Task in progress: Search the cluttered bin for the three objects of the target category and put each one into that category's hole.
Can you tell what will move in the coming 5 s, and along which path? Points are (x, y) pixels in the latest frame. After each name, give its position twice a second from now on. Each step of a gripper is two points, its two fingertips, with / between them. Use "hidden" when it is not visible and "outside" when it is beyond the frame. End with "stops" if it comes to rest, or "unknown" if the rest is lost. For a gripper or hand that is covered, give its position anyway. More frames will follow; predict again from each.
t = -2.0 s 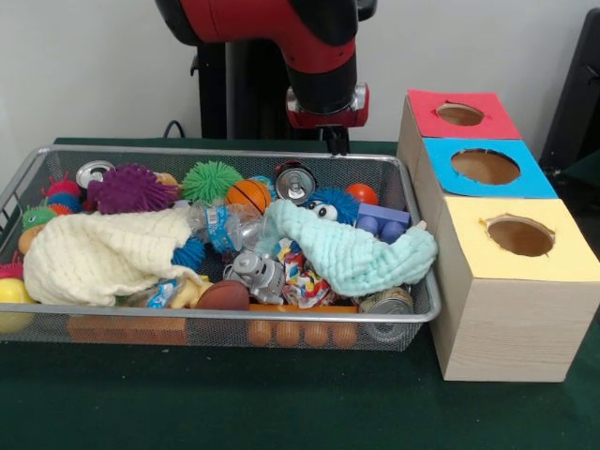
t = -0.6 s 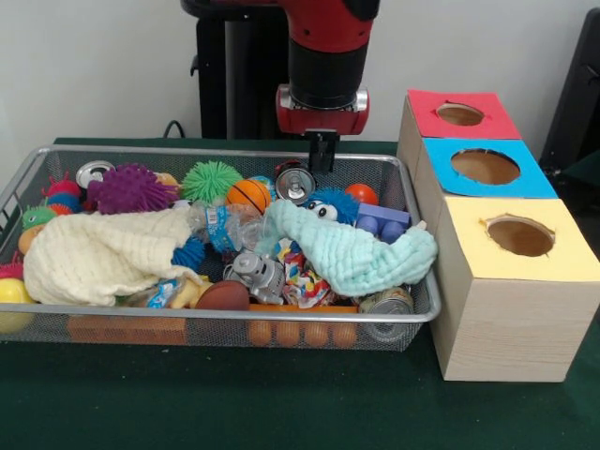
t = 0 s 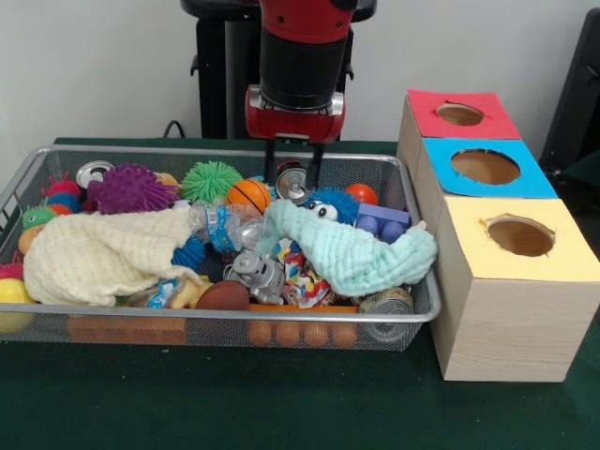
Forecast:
crushed bottle with blue label: (155, 293) (155, 293) (155, 293) (155, 293) (153, 295) (152, 297) (155, 297) (157, 297) (157, 297) (159, 297) (175, 282)
gripper: (297, 186)/(277, 185) (288, 193)/(253, 190) (254, 221)/(216, 216) (217, 261)/(178, 256) (176, 287)/(137, 280) (173, 297)/(135, 291) (184, 299)/(147, 295) (182, 301)/(145, 297) (180, 301)/(147, 298) (180, 299)/(149, 296) (186, 293)/(156, 289)

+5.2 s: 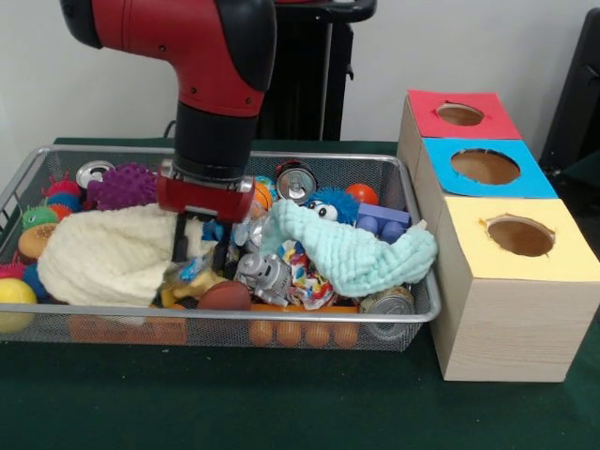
cream cloth: (121, 254) (139, 248) (135, 251) (134, 252) (134, 252) (128, 253) (128, 253) (127, 253) (121, 260) stops
clear bottle with blue label: (244, 222) (280, 195) (302, 177) (304, 173) (302, 172) (302, 187) (300, 191) (291, 202) (288, 206) stops
crushed bottle with blue label: (185, 272) (196, 257) (195, 260) (194, 261) (194, 261) (186, 263) (186, 263) (186, 263) (178, 265) (175, 266) (173, 271)
small orange basketball: (251, 199) (291, 189) (311, 190) (314, 190) (314, 190) (308, 184) (305, 184) stops
black soda can: (295, 182) (310, 177) (337, 176) stops
gripper: (200, 277)/(173, 273) (243, 223)/(243, 223) (269, 196)/(269, 196) (264, 189)/(264, 189) (245, 201)/(245, 201) (248, 235)/(223, 227) (247, 238)/(219, 229) (231, 253)/(202, 243) (209, 267)/(180, 257) (210, 267)/(181, 259) (218, 252)/(188, 244)

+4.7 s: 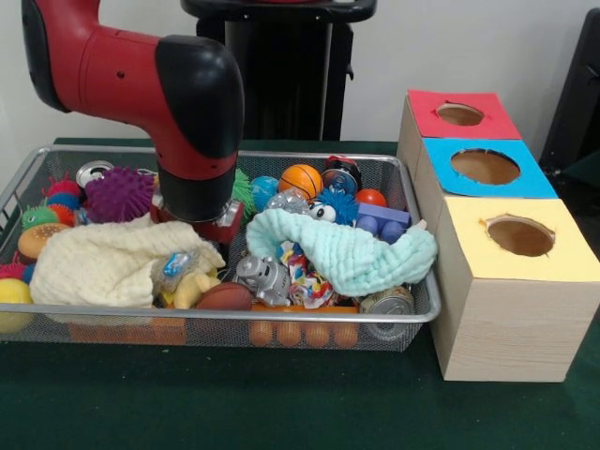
crushed bottle with blue label: (175, 266) (173, 271) (173, 272) (173, 272) (173, 278) (173, 281) (173, 281) (176, 286) (177, 290) (176, 293) (174, 294)
gripper: (211, 266)/(181, 258) (224, 229)/(193, 222) (214, 199)/(181, 191) (205, 211)/(172, 203) (193, 251)/(158, 242) (202, 270)/(167, 261) (206, 272)/(171, 263) (205, 283)/(170, 274) (205, 285)/(171, 277) (204, 287)/(173, 279) (192, 286)/(183, 284)

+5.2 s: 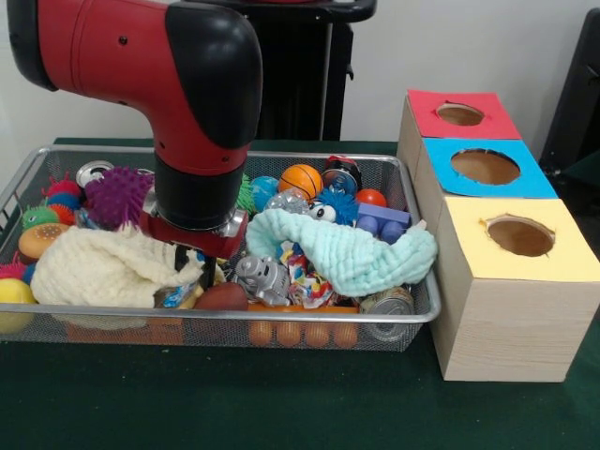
cream cloth: (112, 272) (127, 261) (194, 216) (239, 197) (239, 203) (237, 207) (240, 212) stops
mint cloth: (344, 251) (345, 248) (357, 242) (361, 245) stops
yellow plush duck: (200, 290) (220, 264) (283, 189) (319, 168) (325, 178) (324, 183) (342, 196) (350, 202) stops
crushed bottle with blue label: (174, 294) (191, 257) (247, 186) (286, 168) (289, 177) (285, 183) (290, 202) (292, 209) stops
gray toy robot: (263, 279) (277, 276) (269, 278) stops
gripper: (192, 286)/(183, 284) (208, 246)/(199, 243) (261, 161)/(257, 160) (299, 140)/(295, 139) (304, 155)/(301, 154) (299, 160)/(293, 158) (316, 165)/(283, 158) (329, 158)/(295, 151) (360, 164)/(324, 158) (383, 201)/(348, 195) (383, 214)/(349, 208)

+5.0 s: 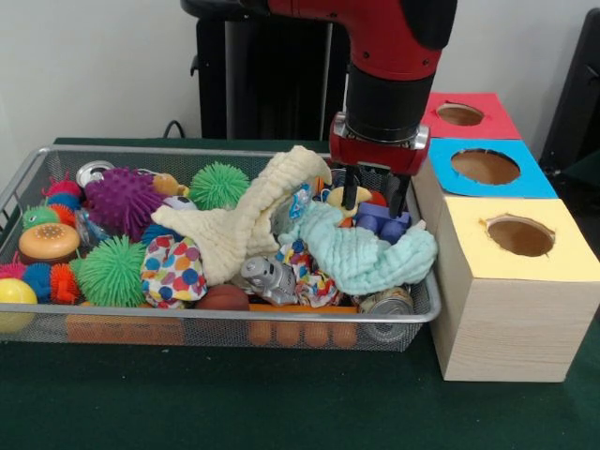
cream cloth: (242, 216) (242, 216) (239, 215) (233, 218) stops
yellow plush duck: (348, 204) (349, 202) (349, 202) (349, 202) (350, 201) (351, 195) (358, 196) (365, 203) (369, 206) stops
crushed bottle with blue label: (292, 209) (292, 209) (292, 209) (281, 223) (274, 229) stops
gripper: (383, 214)/(349, 208) (379, 200)/(345, 194) (354, 183)/(319, 176) (340, 211)/(306, 204) (334, 215)/(302, 208) (342, 195)/(311, 189) (361, 186)/(331, 181) (355, 197)/(355, 197) (365, 202)/(365, 202) (383, 184)/(383, 184) (407, 95)/(407, 95)

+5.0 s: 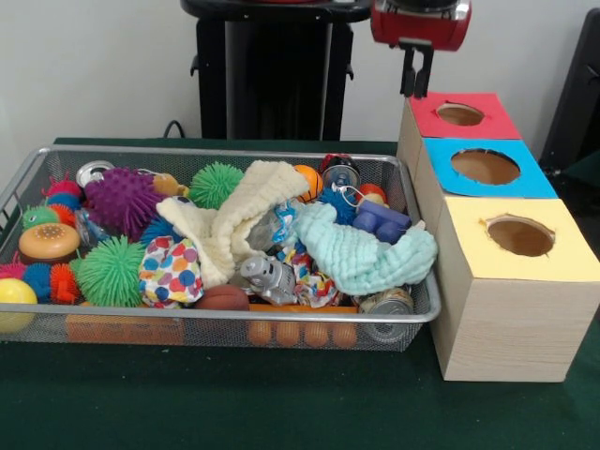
gripper: (407, 95)/(407, 95) (396, 93)/(381, 90) (395, 100)/(362, 94) (383, 129)/(352, 122) (376, 149)/(346, 141) (378, 170)/(347, 162) (383, 194)/(351, 186) (387, 216)/(355, 208) (379, 217)/(347, 208) (356, 208)/(325, 199) (348, 213)/(318, 204)

